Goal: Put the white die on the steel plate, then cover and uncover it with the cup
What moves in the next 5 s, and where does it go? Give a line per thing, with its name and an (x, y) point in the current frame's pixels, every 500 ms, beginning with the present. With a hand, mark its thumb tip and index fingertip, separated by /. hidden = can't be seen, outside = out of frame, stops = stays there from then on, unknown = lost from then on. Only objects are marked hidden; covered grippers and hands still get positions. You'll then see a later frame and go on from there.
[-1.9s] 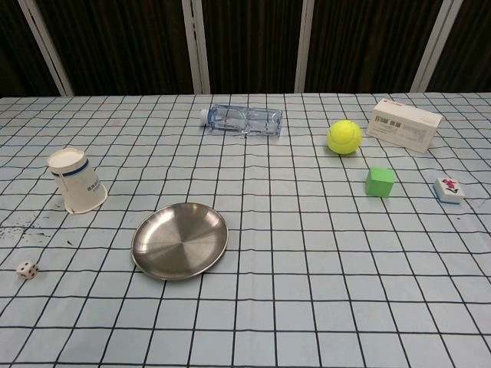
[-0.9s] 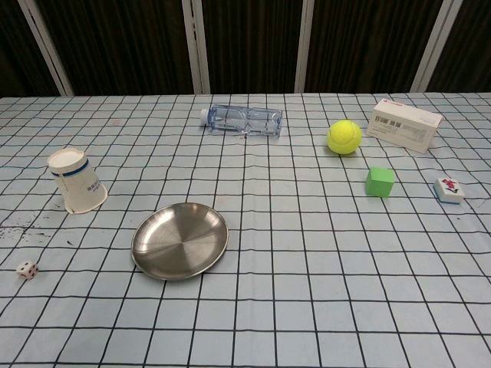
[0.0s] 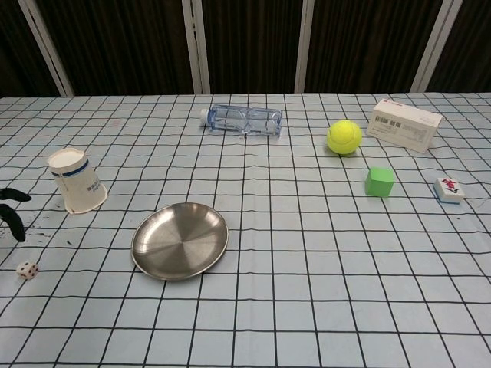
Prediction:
white die: (28, 271) (28, 271) (28, 271) (28, 271) (26, 274) (24, 278) (56, 243) (162, 239) (193, 241) (171, 240) (176, 239)
robot hand with orange thumb: (0, 271)/(21, 239) (8, 279)/(27, 248) (13, 279)/(29, 253) (19, 280)/(32, 259) (23, 284)/(32, 265) (24, 287)/(30, 269) (56, 252)/(61, 233) (163, 248)/(167, 231) (194, 249)/(198, 234) (173, 248)/(176, 232) (181, 258)/(210, 185)

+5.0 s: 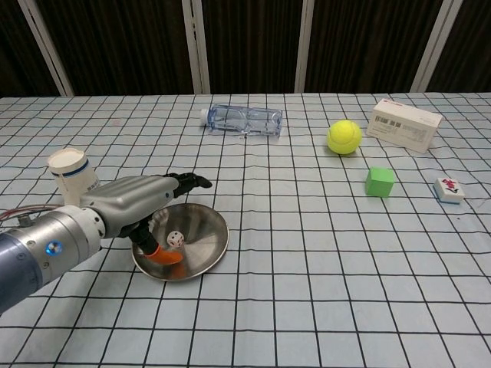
white paper cup with blue stripe: (77, 182) (77, 182) (77, 182) (77, 182) (77, 182) (77, 182) (77, 182) (78, 183) (79, 180) (95, 170) (127, 171)
robot hand with orange thumb: (181, 258)/(210, 185) (124, 197)/(155, 120) (78, 173)/(110, 111) (50, 176)/(86, 134) (51, 180)/(86, 143) (58, 180)/(89, 147) (58, 178)/(87, 148) (62, 176)/(87, 153) (63, 173)/(87, 153) (77, 161)/(101, 141) (107, 160)/(135, 140)

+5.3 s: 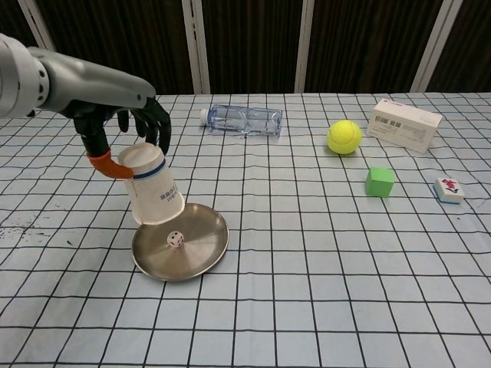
white die: (176, 239) hidden hidden hidden hidden hidden hidden hidden hidden hidden (196, 226)
white paper cup with blue stripe: (152, 185) (170, 211) (183, 220) (182, 217) (176, 209) (182, 229) (169, 233) (161, 213) (175, 195) (183, 207) (167, 207)
round steel plate: (180, 241) (180, 241) (180, 241) (178, 239) (175, 234) (177, 241) (174, 244) (170, 238) (168, 228) (177, 225) (184, 225)
robot hand with orange thumb: (131, 174)/(163, 153) (153, 202)/(182, 180) (168, 214)/(195, 191) (168, 212)/(195, 190) (162, 205)/(189, 184) (167, 225)/(196, 202) (153, 226)/(184, 205) (147, 209)/(178, 188) (166, 195)/(195, 174) (174, 209)/(205, 186) (155, 210)/(186, 185)

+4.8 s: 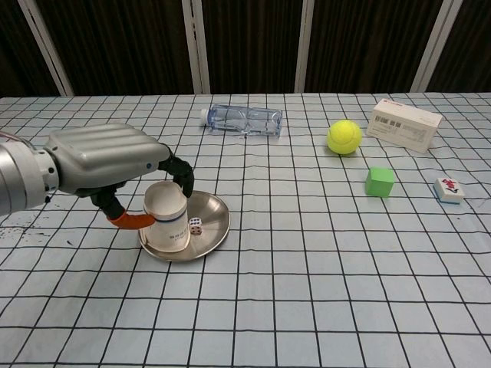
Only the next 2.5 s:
white die: (196, 225) (200, 227) (211, 231) stops
white paper cup with blue stripe: (166, 217) (171, 195) (151, 176) (42, 140) (40, 164) (44, 182)
robot hand with orange thumb: (153, 220)/(187, 196) (158, 197)/(186, 170) (134, 174)/(161, 143) (22, 139)/(48, 109) (23, 161)/(47, 135) (10, 173)/(42, 141)

